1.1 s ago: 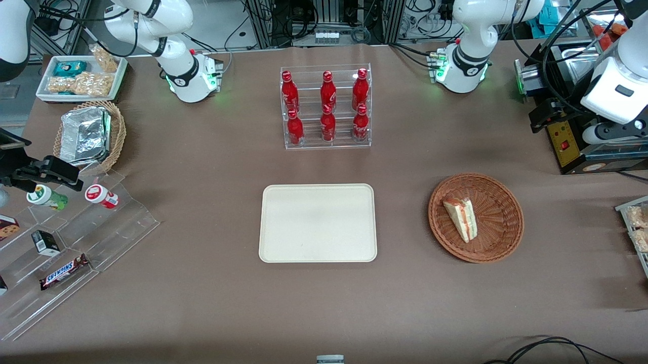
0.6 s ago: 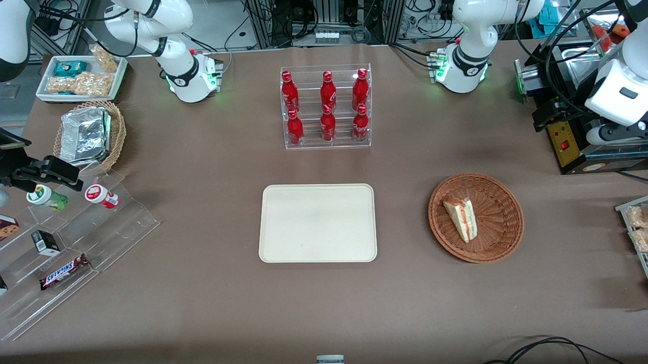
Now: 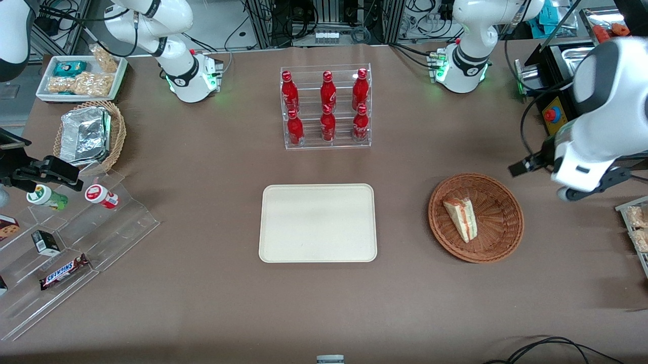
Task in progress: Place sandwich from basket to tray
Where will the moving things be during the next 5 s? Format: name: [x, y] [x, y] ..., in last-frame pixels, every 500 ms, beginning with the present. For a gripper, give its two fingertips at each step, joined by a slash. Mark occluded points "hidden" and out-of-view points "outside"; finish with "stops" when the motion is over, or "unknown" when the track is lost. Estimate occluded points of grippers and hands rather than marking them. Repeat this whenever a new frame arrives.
wrapped triangular sandwich: [462, 217] [462, 217] [462, 217] [462, 217] [462, 217] [462, 218] [464, 219] [459, 219] [413, 201] [372, 203] [331, 205]
gripper: [514, 171]/[547, 156] [484, 191]/[511, 177] [471, 203]/[497, 190] [451, 211]/[476, 199] [449, 210]/[473, 197] [452, 208]/[469, 199] [461, 211]/[471, 205] [468, 212]/[472, 209] [413, 189]/[417, 188] [356, 189]/[361, 189] [331, 193]/[336, 193]

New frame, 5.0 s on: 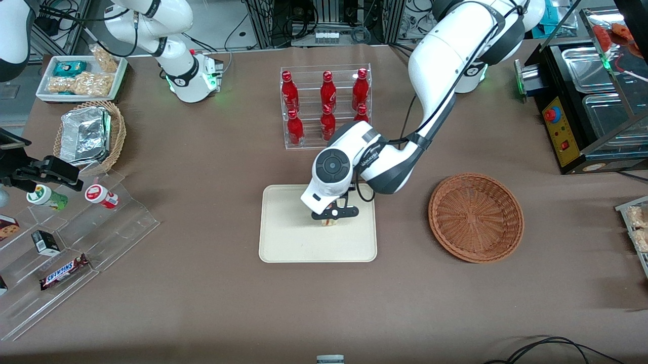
gripper: [331, 193]/[335, 193] [323, 198]/[331, 197] [323, 204]/[334, 201] [328, 195]/[354, 187] [397, 180]/[430, 170] [529, 142]/[564, 135] [550, 140]/[585, 131] [560, 136]/[598, 129] [526, 129]/[569, 128] [529, 119]/[573, 118] [527, 117]/[570, 113]

